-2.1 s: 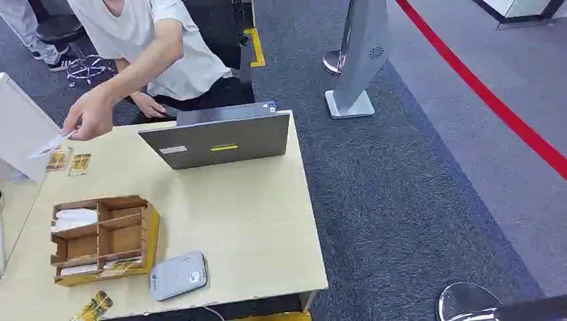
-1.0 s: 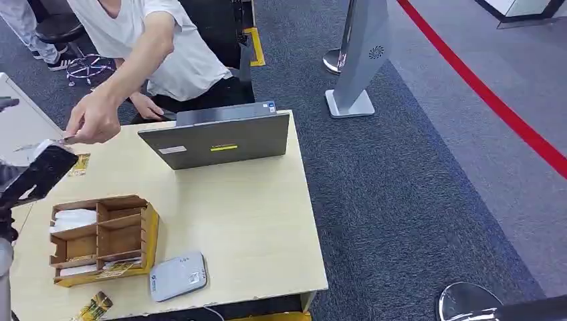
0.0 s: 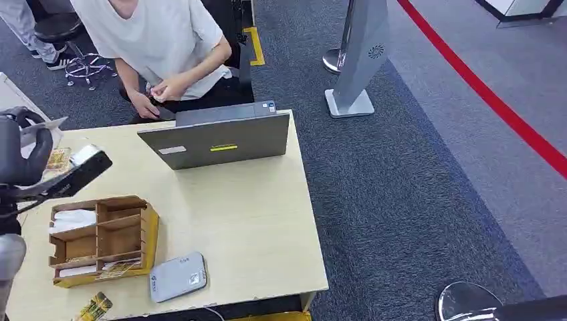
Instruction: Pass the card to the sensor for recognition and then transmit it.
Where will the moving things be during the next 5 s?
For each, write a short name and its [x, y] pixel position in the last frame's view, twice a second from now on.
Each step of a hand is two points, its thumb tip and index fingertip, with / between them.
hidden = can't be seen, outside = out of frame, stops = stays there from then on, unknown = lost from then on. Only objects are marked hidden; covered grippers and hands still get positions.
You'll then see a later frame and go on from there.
white card: [43, 127] [121, 218] [141, 262] [153, 280] [149, 281] [67, 195] [28, 135] [70, 131] [131, 140] [134, 137] [135, 137]
dark smartphone: [166, 114] [164, 114] [165, 111] [160, 110] [155, 112] [155, 112] [150, 111] [145, 110] stops
robot hand: [43, 130]/[41, 120] [124, 220]/[120, 208] [141, 266]/[138, 255] [156, 282]/[153, 269] [154, 283]/[152, 270] [74, 195]/[70, 184] [32, 135]/[23, 111] [51, 167]/[28, 122] [78, 235]/[40, 171] [73, 291]/[35, 233] [72, 294]/[33, 237]
human hand on the left: [159, 113]/[157, 119] [158, 113]/[154, 120] [157, 103]/[154, 112] [155, 103]/[149, 111] [149, 105]/[144, 112] [150, 105]/[144, 112] [145, 104]/[139, 111] stops
human hand on the right: [152, 90]/[155, 98] outside outside outside [142, 71]/[139, 82] [97, 87]/[103, 121] [54, 109]/[56, 133] [77, 124]/[72, 131] [130, 136]/[126, 143] stops

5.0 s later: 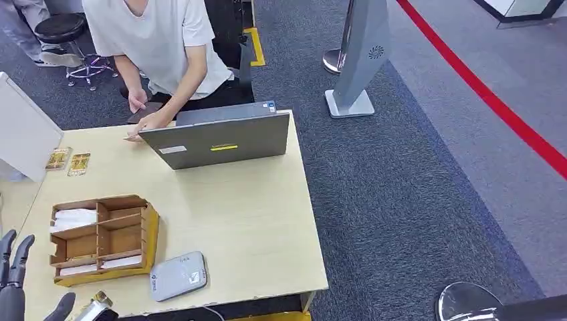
white card: [135, 137] [136, 132] [127, 136] [118, 139] [112, 142] stops
yellow printed card: [79, 164] [79, 164] [80, 187] [82, 211] [90, 237] [118, 265] [116, 265] [116, 265] [116, 265] [113, 266] [106, 265]
yellow printed card: [58, 159] [58, 159] [58, 159] [58, 159] [58, 159] [58, 159] [59, 157] [65, 146] [70, 135] [73, 129] hidden
dark smartphone: [144, 114] [144, 114] [145, 114] [146, 114] [146, 114] [146, 115] [146, 114] [147, 114] [147, 114] [144, 112] [145, 100]
robot hand: [72, 294]/[33, 237] [69, 301]/[30, 244] [65, 301]/[23, 245] [61, 301]/[16, 247] [58, 298]/[13, 245] [69, 289]/[31, 233] [99, 288]/[74, 233] [103, 284]/[83, 239] [107, 279]/[92, 244] [106, 275]/[101, 256] [100, 269]/[100, 259]
human hand on the left: [143, 106]/[135, 113] [142, 107]/[134, 113] outside outside outside outside [140, 107]/[134, 114] [141, 107]/[135, 114] [142, 107]/[135, 114] [141, 103]/[133, 110] [142, 89]/[136, 96]
human hand on the right: [130, 133]/[128, 139] [129, 130]/[134, 136] [110, 163]/[114, 169] [91, 196]/[93, 202] [82, 231]/[83, 239] [94, 240]/[98, 255] [49, 149]/[56, 157] [55, 139]/[57, 146] [61, 128]/[59, 135] [75, 123]/[68, 129] outside

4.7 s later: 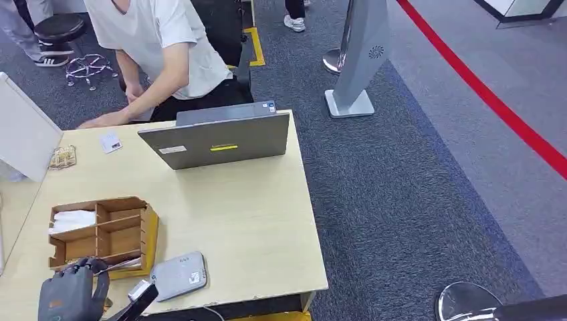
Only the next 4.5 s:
yellow printed card: [111, 268] [103, 262] [7, 176] [31, 150] [52, 144] [48, 133] [77, 143] [107, 154] [120, 161] [104, 154]
yellow printed card: hidden hidden hidden hidden hidden [154, 109] hidden hidden hidden [156, 145]
dark smartphone: [142, 111] [148, 92] hidden hidden hidden hidden hidden hidden hidden hidden
robot hand: [104, 273]/[104, 264] [97, 267]/[97, 256] [29, 178]/[34, 169] [31, 154]/[31, 145] [51, 149]/[50, 139] [44, 138]/[43, 129] [56, 161]/[27, 130] [67, 184]/[10, 131] outside outside
human hand on the left: [139, 99]/[131, 106] [144, 82]/[139, 90] outside outside outside [148, 90]/[143, 98] [150, 99]/[143, 106] [153, 107]/[144, 114] [154, 110]/[146, 117] [166, 114]/[160, 121]
human hand on the right: [86, 124]/[77, 129] outside outside outside outside [144, 102]/[142, 111] [130, 123]/[131, 132] [117, 145]/[120, 153] [121, 155]/[124, 161] [110, 149]/[114, 154]

